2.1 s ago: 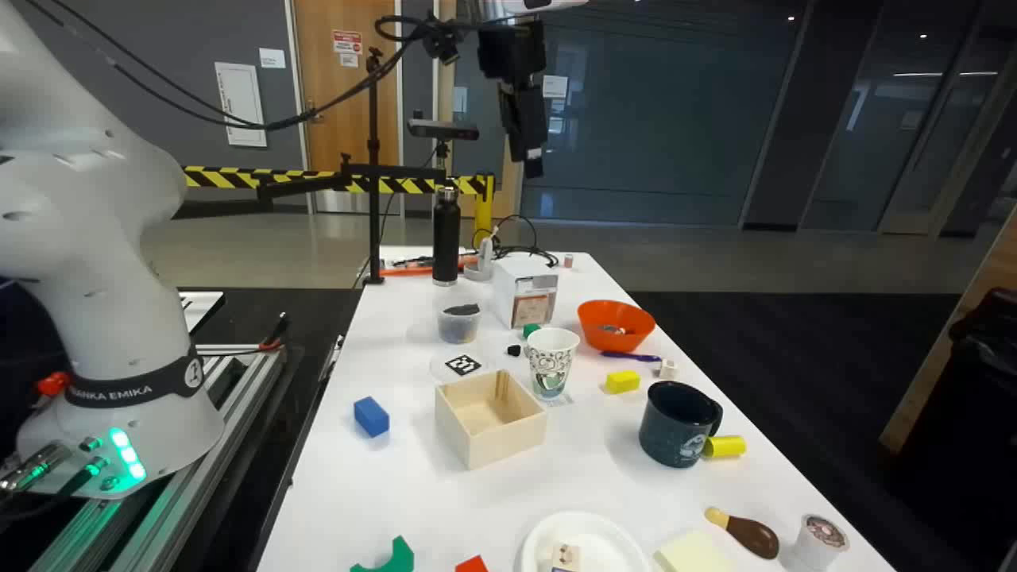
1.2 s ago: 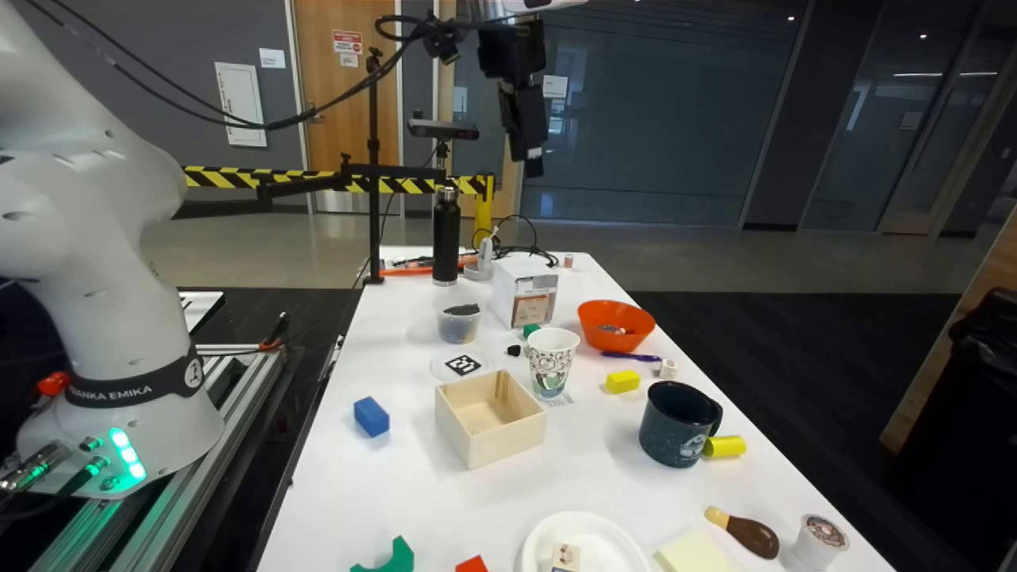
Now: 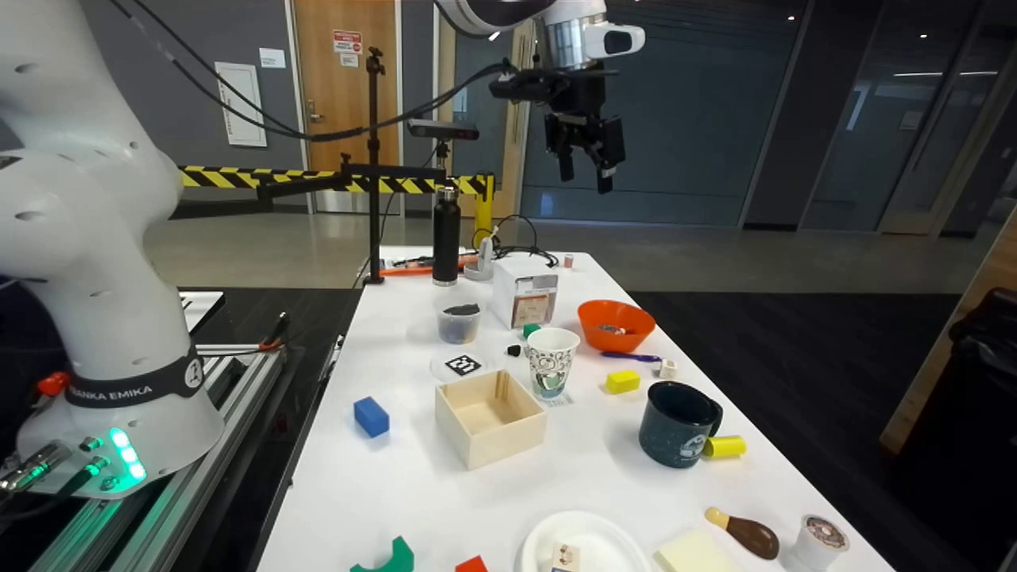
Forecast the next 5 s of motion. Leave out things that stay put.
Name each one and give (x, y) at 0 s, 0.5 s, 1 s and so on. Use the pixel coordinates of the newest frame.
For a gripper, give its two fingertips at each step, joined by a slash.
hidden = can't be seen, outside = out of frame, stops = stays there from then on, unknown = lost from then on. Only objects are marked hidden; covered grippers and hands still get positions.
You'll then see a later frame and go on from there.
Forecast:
gripper: (606, 192)/(571, 182) (631, 198)/(590, 189) (633, 217)/(593, 206) (638, 219)/(600, 208) (637, 242)/(602, 230) (639, 258)/(604, 251) (641, 263)/(608, 256) (637, 273)/(605, 264) (636, 281)/(605, 270) (632, 308)/(602, 296) (618, 318)/(589, 305)

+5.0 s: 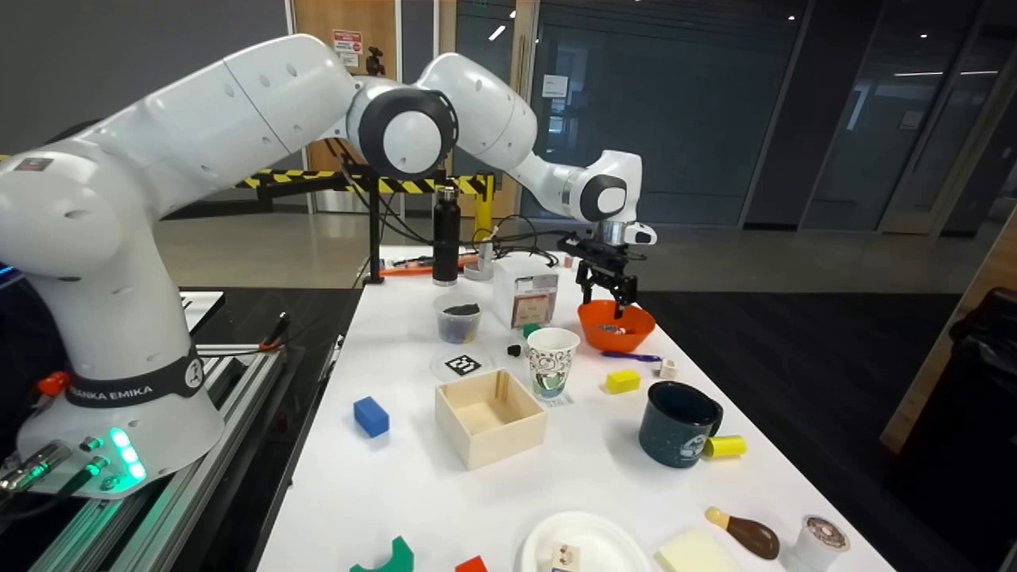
marker with orange cap: (618, 331) (618, 331) (618, 331) (618, 331) (618, 330) (619, 324) (629, 309) (651, 296) (670, 299) (679, 319) (674, 329)
gripper: (618, 318)/(589, 305) (623, 325)/(595, 310) (622, 337)/(596, 321) (622, 342)/(600, 327) (614, 339)/(606, 334) (617, 332)/(612, 328) (630, 314)/(625, 311) (655, 299)/(648, 296) (673, 302)/(669, 299) (677, 326)/(675, 323) (682, 335)/(683, 332)

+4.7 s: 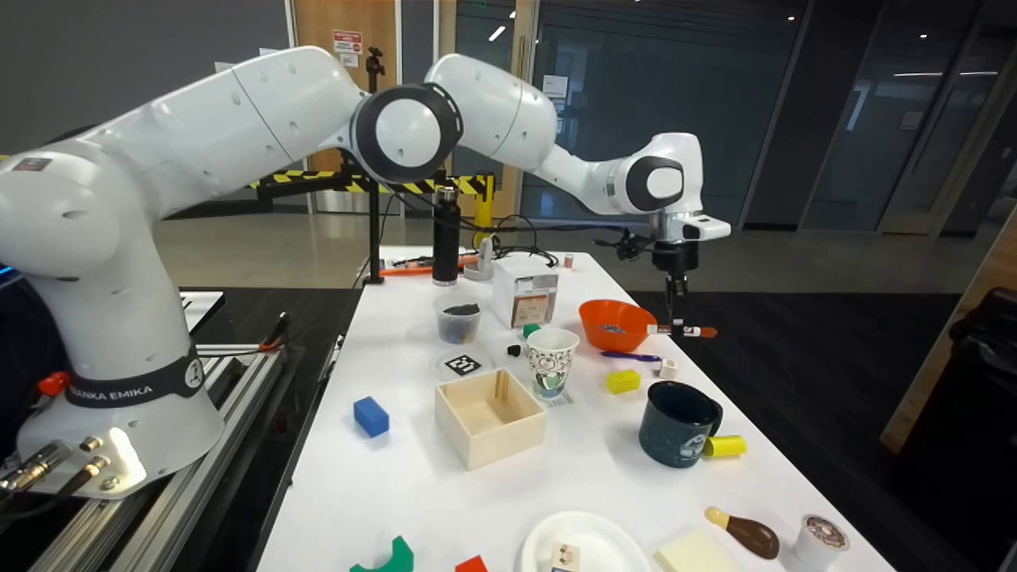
marker with orange cap: (682, 331) (668, 327) (652, 327) (632, 333) (624, 333) (644, 331) (683, 339) (703, 350) (710, 355) (717, 359) (719, 369)
gripper: (679, 335)/(678, 332) (677, 330)/(678, 327) (646, 330)/(649, 328) (628, 340)/(630, 339) (616, 336)/(618, 334) (637, 337)/(640, 335) (681, 344)/(686, 343) (694, 364)/(700, 363) (695, 367)/(702, 366) (715, 363)/(721, 362) (716, 373)/(723, 372)

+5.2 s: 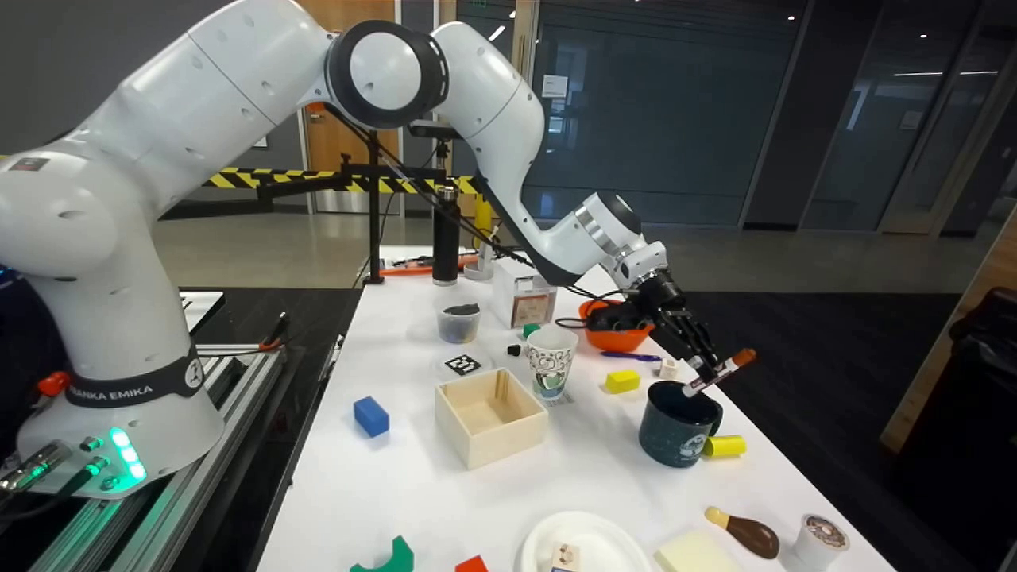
marker with orange cap: (718, 373) (717, 381) (715, 380) (713, 379) (701, 396) (686, 417) stops
gripper: (715, 378)/(722, 376) (712, 386)/(719, 385) (711, 384)/(719, 382) (710, 383)/(717, 381) (702, 380)/(713, 378) (707, 378)/(707, 378) (698, 362)/(714, 359) (688, 320)/(712, 320) (657, 317)/(670, 321) (652, 316)/(653, 319) (642, 323)/(627, 316)

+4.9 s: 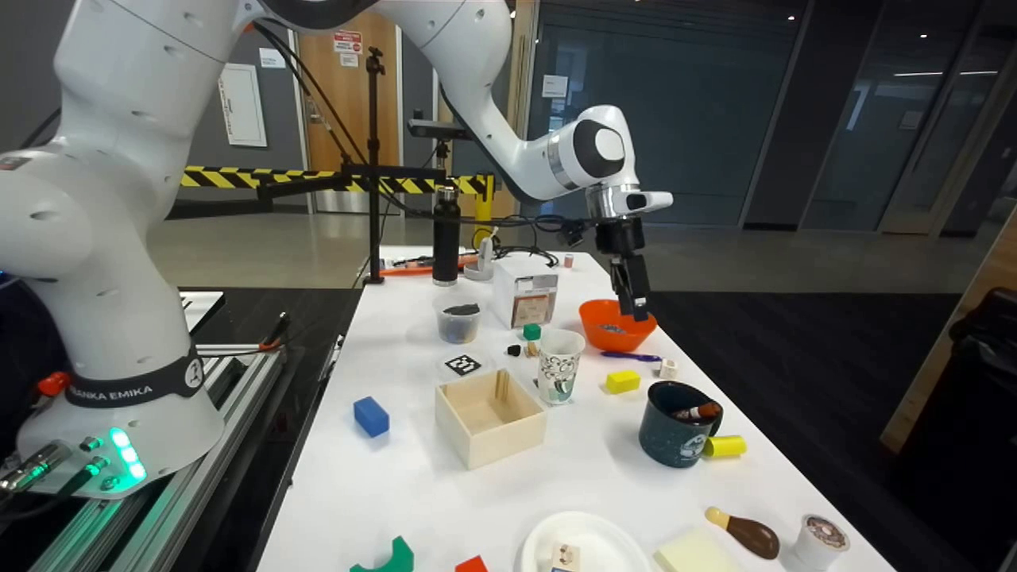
gripper: (643, 320)/(630, 315) (617, 351)/(597, 332) (608, 352)/(585, 330) (607, 349)/(584, 328) (605, 348)/(582, 327) (606, 346)/(583, 326) (620, 347)/(595, 328) (608, 364)/(581, 344) (612, 365)/(584, 345) (630, 360)/(605, 340) (629, 380)/(613, 359)

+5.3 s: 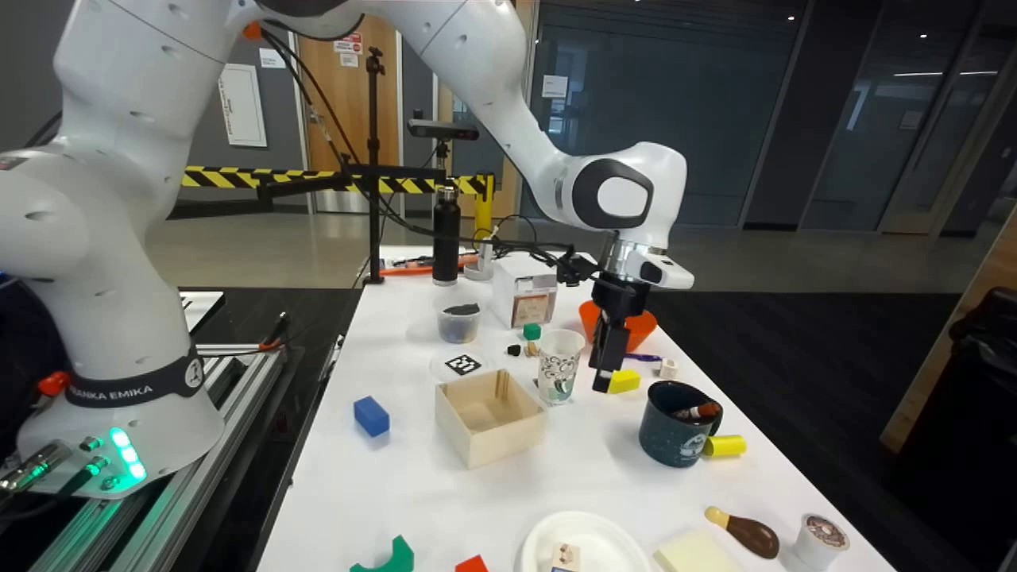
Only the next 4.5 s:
gripper: (601, 391)/(596, 370) (557, 392)/(575, 378) (530, 378)/(566, 375) (535, 378)/(570, 374) (558, 388)/(597, 384) (562, 390)/(606, 386) (571, 386)/(616, 379) (569, 393)/(614, 385) (555, 403)/(599, 396) (549, 398)/(593, 390)

